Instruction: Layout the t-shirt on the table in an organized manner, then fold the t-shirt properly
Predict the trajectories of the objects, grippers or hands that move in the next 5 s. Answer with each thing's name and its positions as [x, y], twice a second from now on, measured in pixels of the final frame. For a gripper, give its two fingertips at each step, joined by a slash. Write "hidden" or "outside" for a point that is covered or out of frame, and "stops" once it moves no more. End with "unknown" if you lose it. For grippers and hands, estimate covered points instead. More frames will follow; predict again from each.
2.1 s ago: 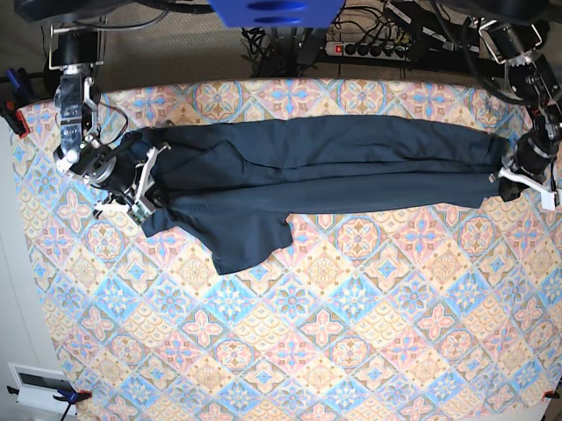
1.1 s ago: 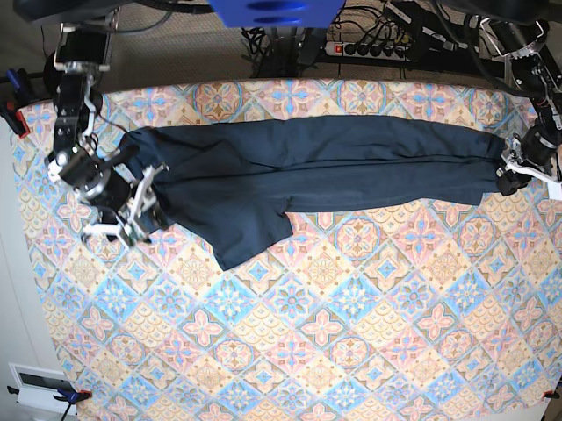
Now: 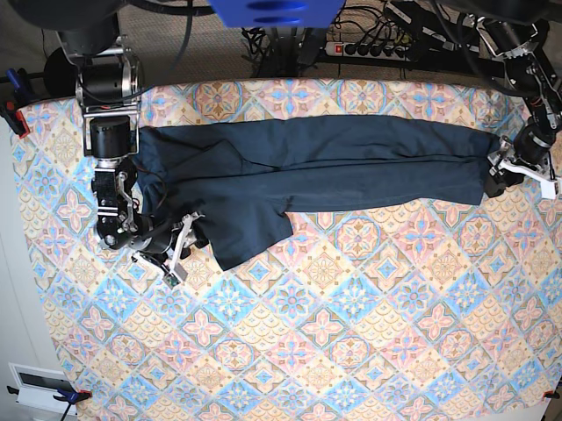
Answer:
dark blue t-shirt: [298, 174] [298, 174] [298, 174] [298, 174] [299, 173] [302, 171] [305, 168] [306, 167] [306, 167] [321, 168] [346, 170]
robot's left gripper: [505, 180]/[486, 189] [505, 179]/[486, 189] [505, 179]/[486, 189] [505, 180]/[486, 189] [506, 186]/[487, 195] [506, 186]/[487, 195] [506, 186]/[487, 195] [518, 177]/[498, 185] [512, 161]/[485, 169] [482, 171]/[459, 174] [498, 174]/[496, 175]
robot's right gripper: [201, 234]/[187, 243] [208, 257]/[192, 266] [219, 250]/[203, 259] [218, 232]/[203, 240] [224, 226]/[223, 227] [229, 221]/[228, 222] [201, 151]/[200, 152] [190, 157]/[178, 171] [189, 167]/[174, 180] [188, 168]/[174, 181] [179, 172]/[164, 184]

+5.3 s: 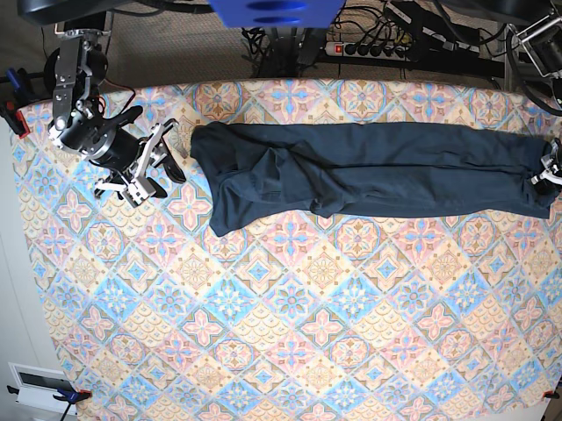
dark blue t-shirt: [362, 172] [341, 172] [327, 172] stops
robot's left gripper: [536, 185]/[533, 186] [470, 182]/[467, 182] [434, 179]/[431, 179] [428, 187]/[408, 184] [489, 182]/[465, 184] [485, 181]/[462, 183] [484, 181]/[462, 183] [484, 181]/[462, 183] [486, 178]/[463, 181] [488, 182]/[464, 185] [488, 183]/[464, 185]
robot's right gripper: [179, 172]/[164, 184] [179, 172]/[164, 184] [179, 171]/[164, 184] [180, 170]/[165, 183] [201, 155]/[188, 170] [209, 184]/[196, 194] [216, 173]/[202, 180] [224, 173]/[211, 179] [222, 178]/[204, 184] [221, 178]/[203, 185] [215, 186]/[192, 194]

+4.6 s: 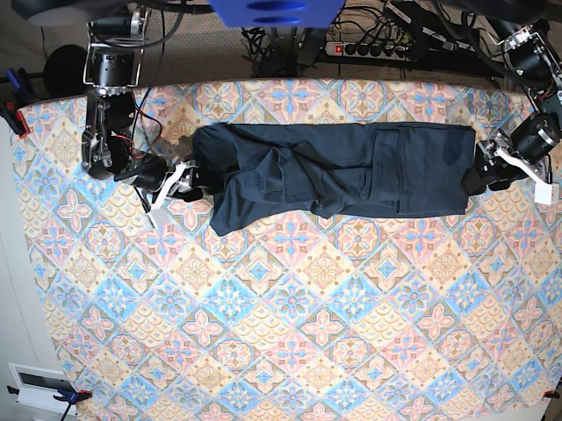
robot's left gripper: [488, 182]/[464, 185] [488, 183]/[464, 185] [488, 183]/[464, 185] [442, 208]/[417, 206] [382, 227]/[356, 221] [404, 217]/[377, 211] [413, 217]/[387, 213] [412, 217]/[385, 213] [330, 214]/[306, 209] [315, 212]/[287, 203] [318, 214]/[289, 204]
robot's right gripper: [221, 179]/[203, 185] [216, 186]/[188, 196] [227, 183]/[196, 194] [243, 174]/[214, 186] [243, 175]/[214, 184] [243, 171]/[217, 179] [238, 168]/[205, 186] [215, 166]/[179, 191] [227, 165]/[190, 188] [231, 162]/[194, 187] [229, 164]/[198, 184]

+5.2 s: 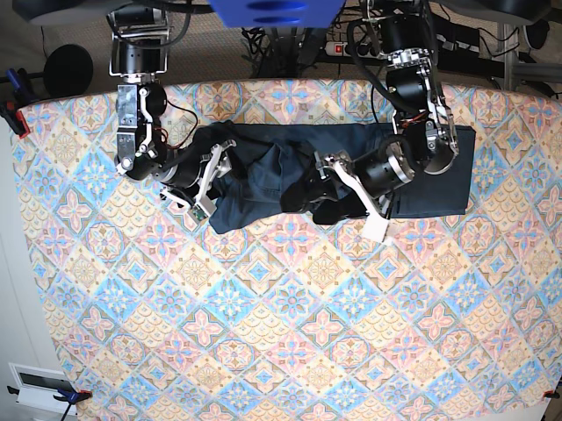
dark blue t-shirt: [329, 172] [329, 172] [329, 172] [308, 181] [282, 192] [258, 205] [261, 210] [287, 202] [296, 203] [301, 203] [303, 203]
robot's left gripper: [313, 213]/[284, 202] [372, 219]/[342, 211] [398, 221]/[368, 214] [403, 222]/[373, 215] [463, 223]/[434, 225] [505, 206]/[484, 215] [504, 180]/[485, 191] [502, 170]/[482, 182] [501, 169]/[481, 180] [495, 170]/[476, 181] [457, 188]/[455, 188]
robot's right gripper: [237, 165]/[215, 180] [232, 177]/[211, 188] [239, 168]/[218, 179] [246, 166]/[230, 174] [221, 176]/[219, 177] [138, 220]/[135, 221] [169, 220]/[166, 221] [252, 214]/[249, 216] [320, 202]/[318, 204] [344, 207]/[326, 229] [293, 219]/[291, 220]

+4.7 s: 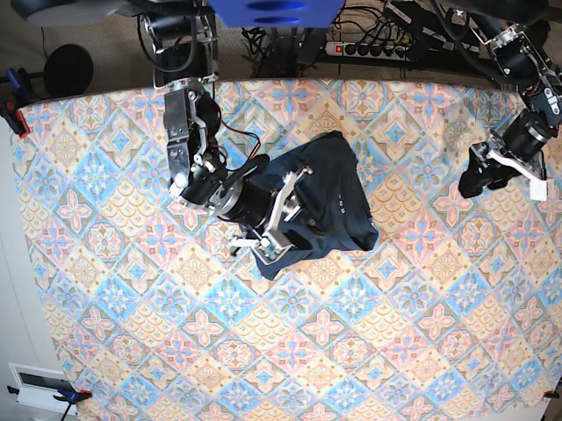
dark blue t-shirt: [303, 203] [303, 203] [301, 202] [289, 203] [281, 210] [286, 213] [286, 216] [270, 218] [251, 218] stops
robot's left gripper: [484, 182]/[460, 188] [416, 177]/[415, 177] [348, 168]/[348, 168] [325, 152]/[325, 152] [328, 197]/[328, 197] [347, 222]/[347, 221] [358, 179]/[358, 178] [313, 221]/[312, 221] [283, 243]/[283, 242] [386, 232]/[386, 232] [399, 203]/[399, 203]
robot's right gripper: [320, 222]/[308, 233] [279, 246]/[277, 247] [294, 260]/[293, 262] [255, 242]/[254, 244] [200, 241]/[199, 242] [205, 246]/[204, 248] [214, 239]/[213, 240] [214, 207]/[213, 208] [178, 201]/[177, 202] [249, 204]/[247, 204] [272, 216]/[271, 217]

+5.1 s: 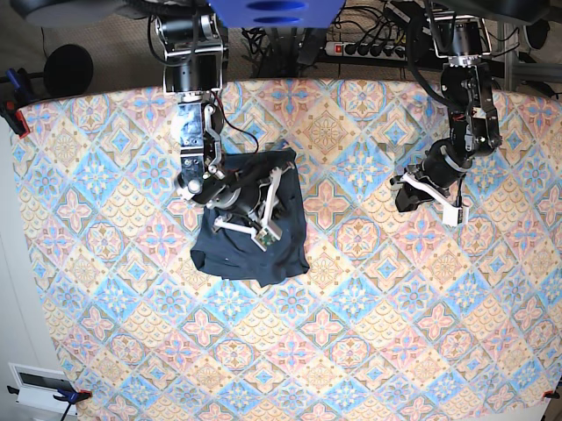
dark blue t-shirt: [251, 218] [253, 217] [253, 217] [207, 228] [162, 240] [155, 239] stops
robot's left gripper: [399, 203]/[398, 203] [399, 203]/[398, 203] [398, 203]/[398, 203] [398, 207]/[397, 207] [398, 206]/[397, 206] [421, 201]/[421, 201] [454, 147]/[454, 147] [476, 71]/[476, 71] [444, 3]/[444, 3] [379, 11]/[378, 11] [351, 21]/[351, 21]
robot's right gripper: [278, 207]/[277, 208] [292, 190]/[291, 191] [284, 187]/[284, 188] [235, 197]/[234, 198] [183, 214]/[182, 214] [138, 233]/[138, 233] [92, 128]/[91, 128] [78, 53]/[77, 53] outside [191, 4]/[191, 4] [217, 15]/[216, 15]

